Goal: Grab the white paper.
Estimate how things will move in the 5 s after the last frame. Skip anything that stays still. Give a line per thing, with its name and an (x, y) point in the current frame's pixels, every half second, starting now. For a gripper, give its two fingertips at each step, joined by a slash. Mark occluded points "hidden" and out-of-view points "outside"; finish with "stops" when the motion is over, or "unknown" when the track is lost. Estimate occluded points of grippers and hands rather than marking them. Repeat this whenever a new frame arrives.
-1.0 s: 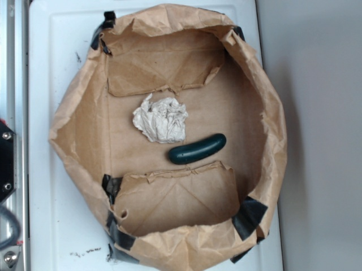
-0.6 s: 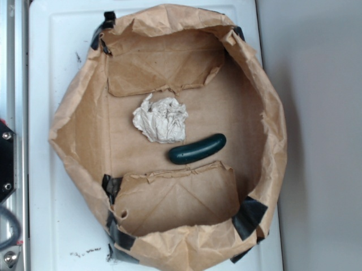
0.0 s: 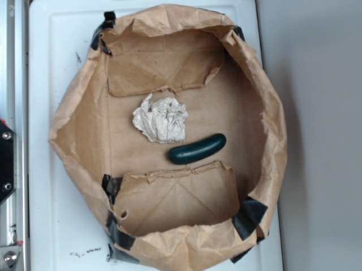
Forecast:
crumpled white paper: (161, 119) (161, 119) (161, 119) (161, 119) (161, 119) (161, 119) (161, 119) (161, 120) (163, 124) (166, 130) (173, 134)
black robot gripper: outside outside outside (118, 104)/(161, 148) (150, 97)/(191, 139) (155, 89)/(195, 124) (146, 91)/(184, 114) (149, 97)/(186, 115) (162, 107)/(189, 122) (171, 111)/(186, 121) (175, 113)/(184, 117)

